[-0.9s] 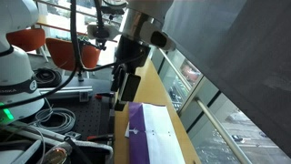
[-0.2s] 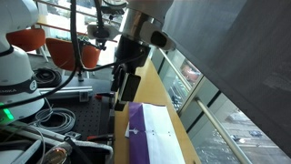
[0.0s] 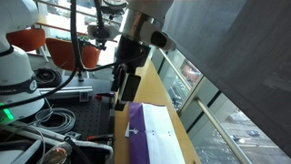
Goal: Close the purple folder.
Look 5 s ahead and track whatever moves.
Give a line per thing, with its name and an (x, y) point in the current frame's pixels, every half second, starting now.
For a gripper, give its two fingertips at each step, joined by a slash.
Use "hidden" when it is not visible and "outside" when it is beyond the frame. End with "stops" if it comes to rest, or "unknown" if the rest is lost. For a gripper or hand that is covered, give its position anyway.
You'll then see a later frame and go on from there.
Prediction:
gripper: (119, 110)/(114, 92) (150, 105)/(144, 88) (171, 122)/(166, 103) (172, 154)/(169, 132) outside/(161, 143) outside/(155, 151) outside/(149, 157) outside/(145, 159) outside/(146, 162) outside/(147, 159) outside/(149, 156)

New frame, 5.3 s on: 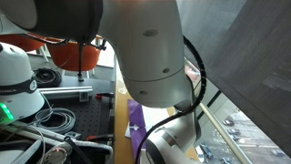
purple folder: (155, 133) (156, 130) (157, 129) (153, 137) (155, 140) (156, 141) (156, 140) (156, 139) stops
white paper: (143, 127) (143, 128) (143, 129) (144, 132) stops
gripper: outside/(152, 158) (168, 150)/(168, 149) (178, 134)/(177, 133) (185, 135)/(184, 134) (181, 137)/(180, 136) (183, 133)/(182, 132) (180, 128)/(179, 128) (175, 126)/(174, 126) (176, 118)/(166, 116) (165, 124)/(152, 115) (151, 128)/(143, 113)

